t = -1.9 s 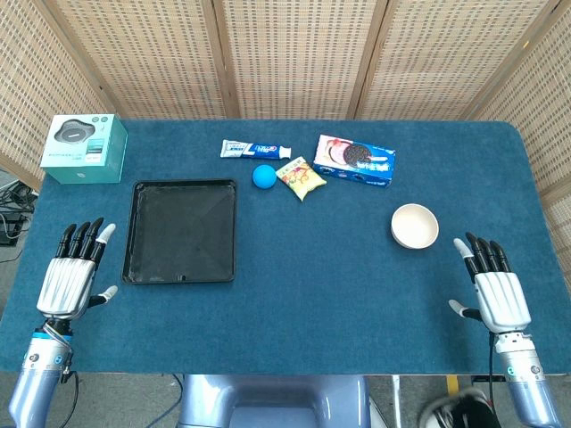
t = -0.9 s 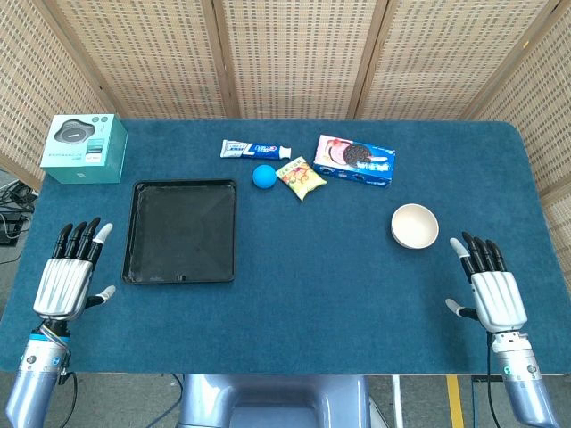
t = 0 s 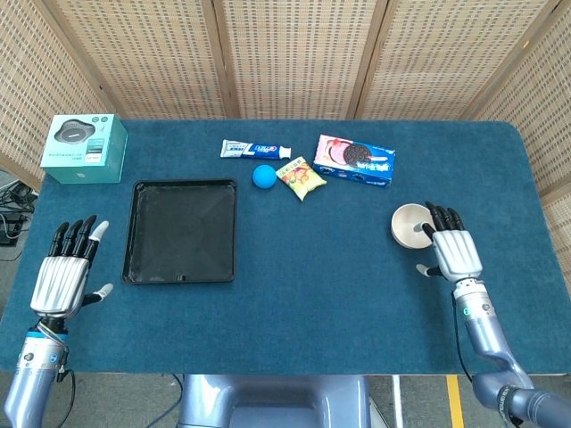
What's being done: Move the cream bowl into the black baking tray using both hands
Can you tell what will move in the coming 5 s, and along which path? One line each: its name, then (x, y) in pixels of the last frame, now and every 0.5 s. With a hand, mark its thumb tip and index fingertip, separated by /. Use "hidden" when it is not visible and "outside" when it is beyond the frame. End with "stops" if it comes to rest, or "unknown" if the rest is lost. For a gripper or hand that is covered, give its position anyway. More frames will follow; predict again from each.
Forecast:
cream bowl: (415, 226) (415, 226) (416, 226) (423, 225) (415, 222) (368, 213) (313, 225) (298, 232) stops
left hand: (112, 285)/(108, 222) (111, 284)/(107, 220) (112, 283)/(107, 219) (113, 283)/(110, 220) (113, 284)/(110, 219) (110, 281)/(103, 216) (104, 279)/(95, 214) (103, 279)/(94, 214) (104, 280)/(96, 215) (110, 281)/(105, 217) (129, 274)/(131, 211)
right hand: (417, 266)/(415, 228) (417, 261)/(416, 231) (415, 256)/(419, 235) (412, 248)/(417, 228) (400, 242)/(405, 224) (356, 237)/(357, 217) (306, 250)/(301, 230) (300, 255)/(289, 225) (327, 257)/(313, 212) (395, 263)/(391, 206) (438, 279)/(448, 220)

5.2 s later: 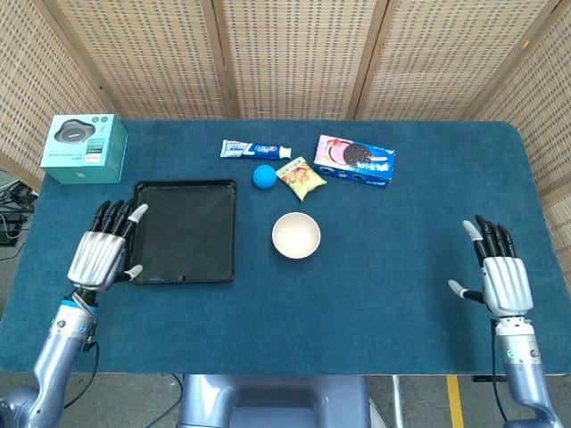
cream bowl: (296, 235) (296, 235) (296, 235) (296, 235) (295, 233) (290, 224) (243, 206) (197, 215) (184, 226) stops
left hand: (141, 267)/(146, 205) (206, 243)/(222, 212) (246, 250)/(262, 228) (272, 251)/(284, 235) (278, 251)/(292, 236) (273, 242)/(286, 228) (225, 231)/(236, 212) (183, 241)/(191, 222) (170, 251)/(181, 221) (157, 259)/(169, 209) (136, 274)/(137, 216)
right hand: (449, 282)/(464, 222) (451, 280)/(467, 219) (454, 277)/(474, 216) (456, 276)/(476, 215) (458, 275)/(481, 214) (460, 274)/(484, 213) (458, 274)/(482, 213) (456, 277)/(478, 215) (455, 278)/(476, 217) stops

